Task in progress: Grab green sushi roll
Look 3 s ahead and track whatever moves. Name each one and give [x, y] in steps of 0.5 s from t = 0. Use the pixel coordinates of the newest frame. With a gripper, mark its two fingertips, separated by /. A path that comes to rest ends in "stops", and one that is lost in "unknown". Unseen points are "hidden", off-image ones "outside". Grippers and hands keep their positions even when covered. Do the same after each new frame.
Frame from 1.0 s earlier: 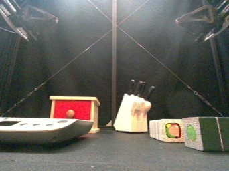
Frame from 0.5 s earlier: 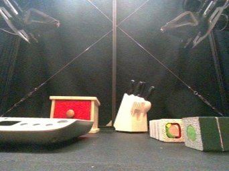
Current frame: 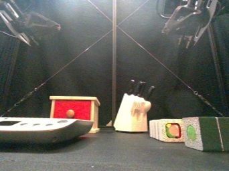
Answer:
green sushi roll: [211, 134] [211, 134] [211, 134] [211, 134] [211, 134] [209, 132] [206, 131]
left gripper: [60, 27]/[31, 46] [59, 29]/[30, 47] [59, 31]/[29, 48] [58, 32]/[29, 49] [58, 33]/[28, 49] stops
right gripper: [163, 32]/[193, 46] [176, 45]/[211, 49] [189, 58]/[228, 52] [195, 91]/[228, 88] [200, 117]/[228, 120] [203, 124]/[228, 129] [205, 126]/[228, 132]

